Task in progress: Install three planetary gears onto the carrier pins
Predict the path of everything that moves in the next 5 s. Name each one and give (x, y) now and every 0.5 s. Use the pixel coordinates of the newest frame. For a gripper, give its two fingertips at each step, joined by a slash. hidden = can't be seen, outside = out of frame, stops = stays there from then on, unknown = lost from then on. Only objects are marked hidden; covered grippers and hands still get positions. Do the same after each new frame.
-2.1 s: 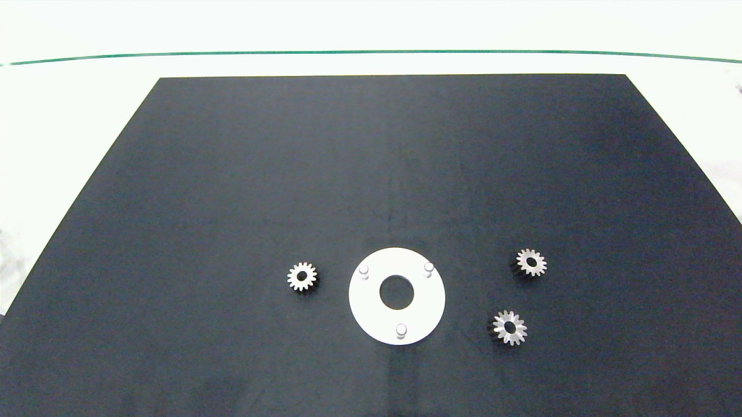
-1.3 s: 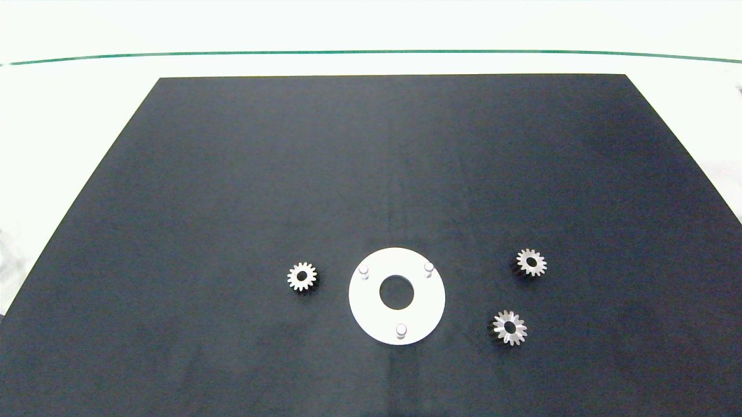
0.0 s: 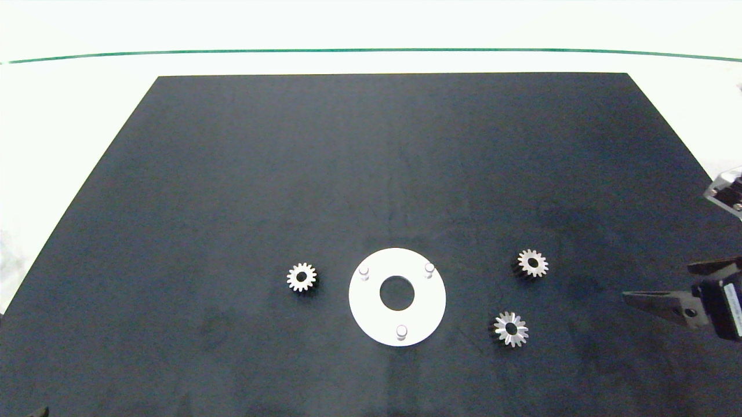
small metal gear: (532, 264) (532, 264) (532, 264) (532, 264) (532, 264) (532, 264) (530, 263) (530, 262) (532, 261) (534, 260) (521, 246)
robot's right gripper: (634, 291)/(699, 263) (582, 279)/(638, 254) (541, 278)/(591, 247) (518, 269)/(567, 240) (512, 272)/(559, 244) (514, 272)/(554, 249) (516, 266)/(548, 248) (516, 265)/(540, 251) (518, 261)/(535, 252) (523, 262)/(534, 256) (518, 244)/(529, 237)

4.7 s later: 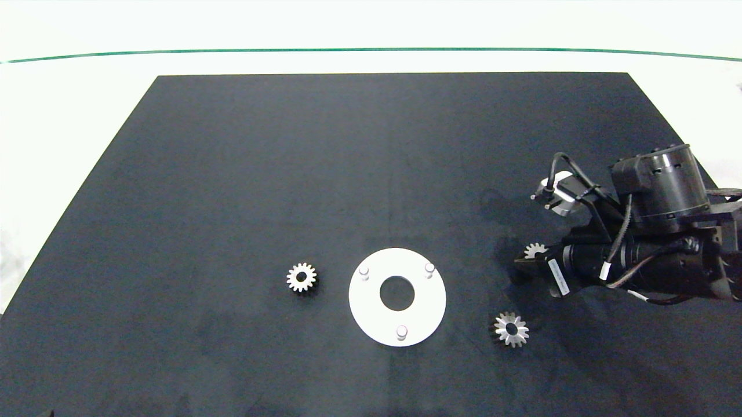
small metal gear: (536, 256) (514, 241) (484, 246) (454, 253) (438, 258) (432, 261) (430, 261) (428, 262) (429, 269) stops
robot's left gripper: outside/(37, 414) outside outside outside outside outside outside outside outside outside outside
robot's right gripper: (523, 258)/(534, 252) (504, 242)/(515, 234) (466, 246)/(477, 237) (442, 256)/(452, 247) (426, 261)/(437, 251) (422, 265)/(433, 255) (421, 265)/(432, 255) (399, 280)/(445, 240) (410, 294)/(456, 249) (458, 338)/(502, 281) (489, 354)/(533, 297)

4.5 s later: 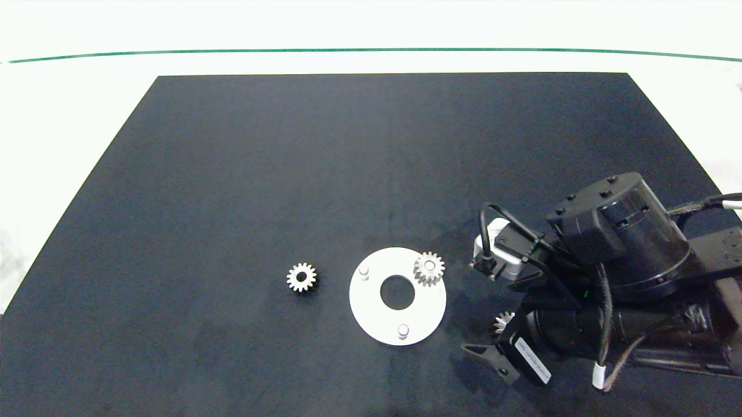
small metal gear: (510, 329) (510, 329) (510, 329) (510, 329) (509, 328) (508, 328) (508, 327) (509, 326) (499, 321) (487, 317) (459, 317)
robot's right gripper: (462, 341)/(506, 283) (489, 353)/(533, 296) (493, 349)/(538, 298) (486, 344)/(528, 299) (489, 340)/(524, 302) (492, 337)/(519, 306) (495, 334)/(515, 310) (497, 331)/(511, 315) (495, 320)/(504, 311) (480, 319)/(488, 308) (446, 314)/(456, 302)

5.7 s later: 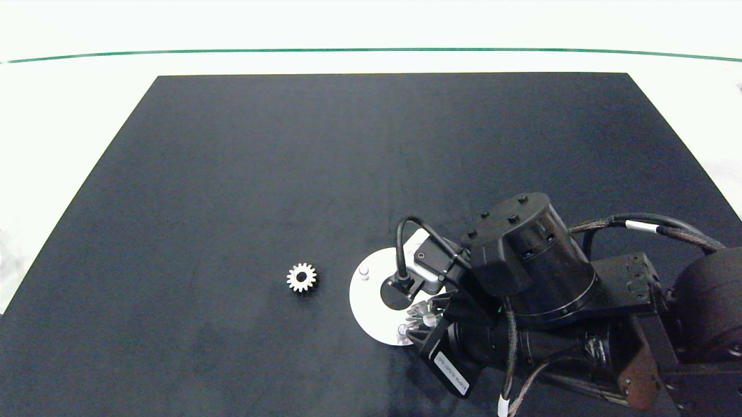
small metal gear: (425, 320) (414, 328) (406, 326) (396, 321) (391, 316) (388, 317) (386, 319) (388, 322) (389, 325) hidden (390, 328)
robot's right gripper: (416, 321)/(425, 309) (403, 332)/(412, 319) (401, 332)/(410, 320) (388, 324)/(397, 312) (383, 319)/(392, 307) (378, 318)/(387, 306) (374, 320)/(383, 308) (382, 329)/(391, 316) (363, 356)/(408, 293) (360, 348)/(407, 288) (388, 285)/(448, 231)

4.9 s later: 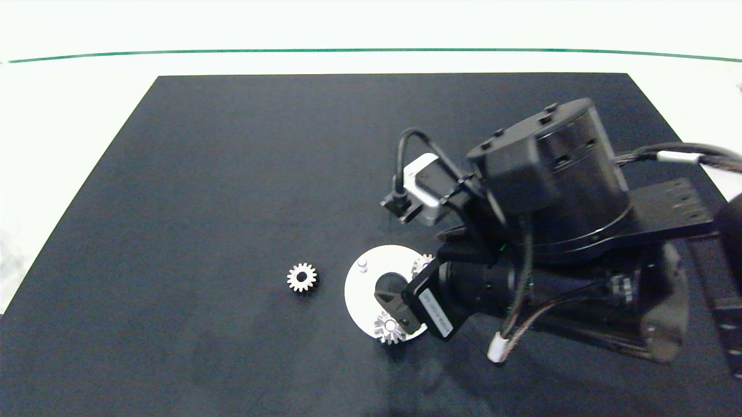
robot's left gripper: outside outside (114, 332)/(171, 404) (194, 311)/(242, 381) (235, 277)/(284, 334) (254, 275)/(300, 328) (269, 261)/(315, 309) (279, 258)/(324, 302) (282, 258)/(324, 298) (282, 261)/(317, 294) (287, 266)/(315, 292)
robot's right gripper: (376, 293)/(434, 238) (511, 262)/(578, 219) (607, 264)/(684, 228) (642, 278)/(719, 239) (647, 277)/(724, 238) (647, 277)/(725, 239) (650, 275)/(728, 239) stops

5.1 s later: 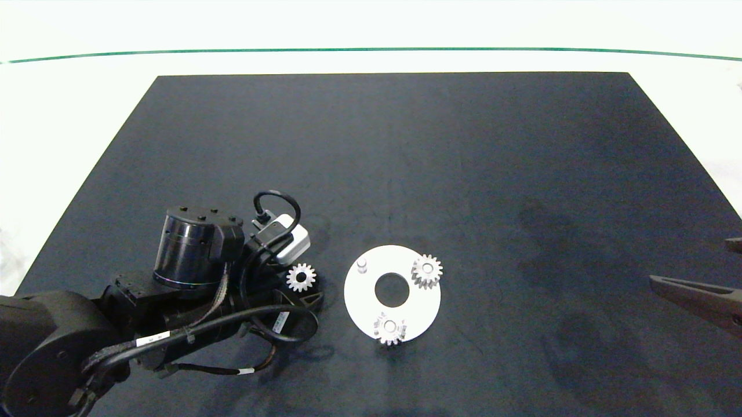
small metal gear: (301, 278) (301, 278) (301, 278) (305, 279) (309, 275) (327, 276) (344, 270) (361, 264) (365, 260) (359, 261) (356, 269)
robot's left gripper: (288, 267)/(314, 292) (292, 270)/(311, 289) (295, 274)/(307, 286) (301, 274)/(310, 283) (302, 273)/(311, 283) (322, 272)/(331, 282) (346, 259)/(355, 269) (356, 259)/(365, 268) (359, 256)/(368, 266) (352, 257)/(361, 266) (332, 249)/(376, 297)
robot's right gripper: (654, 276)/(731, 240) (654, 276)/(731, 240) (653, 276)/(729, 241) (650, 283)/(726, 247) (652, 284)/(727, 249) (658, 287)/(733, 251) (660, 288)/(735, 251) (659, 290)/(734, 253) (664, 289)/(739, 252) stops

